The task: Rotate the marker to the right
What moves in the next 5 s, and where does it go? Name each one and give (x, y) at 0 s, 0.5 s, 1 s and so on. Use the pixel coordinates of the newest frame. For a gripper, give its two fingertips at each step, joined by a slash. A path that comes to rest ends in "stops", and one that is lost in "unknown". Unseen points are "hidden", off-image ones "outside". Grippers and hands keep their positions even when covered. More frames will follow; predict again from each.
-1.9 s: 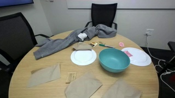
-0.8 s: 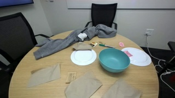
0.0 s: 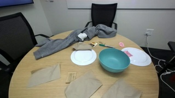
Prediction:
gripper: outside outside (123, 4)/(122, 7) (116, 14)/(114, 18) (113, 24)/(111, 29) (110, 31)/(108, 36) (111, 35)/(108, 40) (111, 35)/(108, 40) (109, 36)/(106, 42) (110, 39)/(107, 45) (109, 41)/(106, 47)

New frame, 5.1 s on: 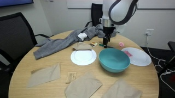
green marker: (107, 46) (107, 46) (107, 46) (110, 42) (113, 37) (114, 38) (113, 38) (116, 38) (115, 40) (114, 42) (112, 44)
gripper: (108, 42)/(106, 48) (107, 45)/(105, 48) (106, 46)/(105, 47) (109, 41)/(109, 42) (112, 36)/(112, 37) (113, 37)/(112, 37) (113, 37)/(111, 38) (116, 37)/(114, 37) (116, 39)/(114, 39) (116, 42)/(114, 41) (113, 44)/(111, 43)

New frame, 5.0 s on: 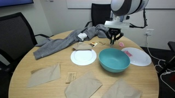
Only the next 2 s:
gripper: (113, 44)/(111, 43) (114, 44)/(108, 43) (118, 39)/(107, 37) (126, 31)/(114, 29) (135, 21)/(121, 18)

